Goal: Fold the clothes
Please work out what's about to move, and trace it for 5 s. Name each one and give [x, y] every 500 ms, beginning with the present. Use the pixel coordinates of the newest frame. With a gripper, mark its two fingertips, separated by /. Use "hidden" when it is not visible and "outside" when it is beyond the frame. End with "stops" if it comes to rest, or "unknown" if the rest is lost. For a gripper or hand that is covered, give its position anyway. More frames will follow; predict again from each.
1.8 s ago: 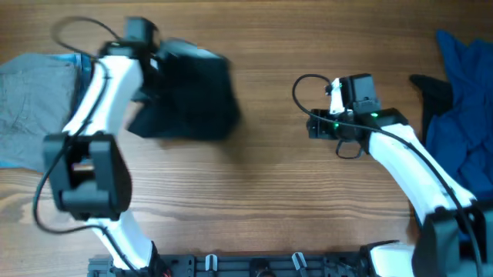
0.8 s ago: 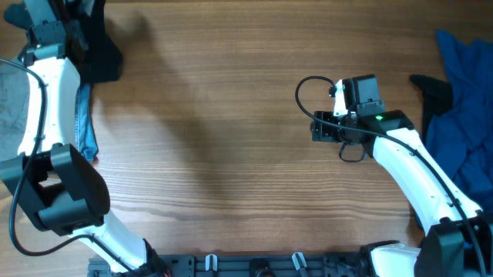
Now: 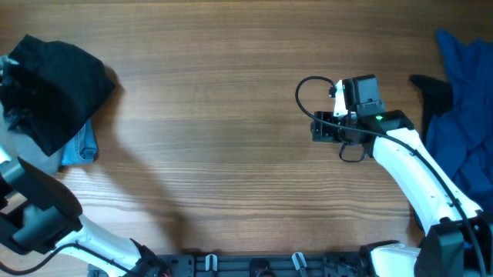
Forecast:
folded black garment: [55, 91] [45, 102] [46, 106] [46, 106] [45, 104] [32, 112] [36, 111] stops
robot's left gripper: [26, 110]/[27, 109] [10, 123]/[12, 119] [1, 148]/[18, 110] outside outside/[10, 76] outside/[9, 107] outside/[2, 96] [43, 57]/[71, 27] [126, 107]/[165, 91] [115, 122]/[156, 106] [106, 171]/[149, 157]
robot's right gripper: [312, 127]/[336, 128] [312, 129]/[336, 130] [312, 129]/[336, 130] [312, 129]/[336, 130] [313, 133]/[337, 134] [313, 134]/[337, 135] [311, 134]/[340, 136] [300, 134]/[332, 136] [314, 135]/[348, 139] [332, 127]/[371, 126] [364, 144]/[412, 142]

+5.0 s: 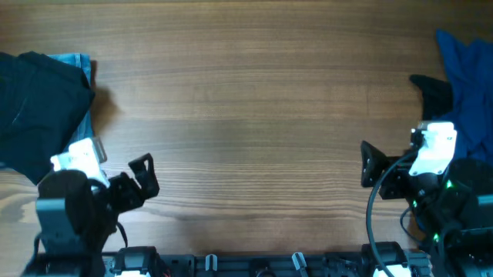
robot's left gripper: [106, 171]/[149, 157] [105, 182]/[149, 168] [105, 182]/[149, 168] [105, 182]/[149, 168] [106, 182]/[149, 168] [106, 182]/[149, 168] [106, 182]/[149, 168] [106, 182]/[149, 168] [104, 180]/[146, 167] [127, 151]/[163, 147] [127, 149]/[166, 146]
robot's right gripper: [364, 144]/[412, 142] [363, 150]/[411, 148] [364, 141]/[413, 137] [360, 137]/[408, 130] [352, 142]/[399, 134] [343, 146]/[386, 138] stops

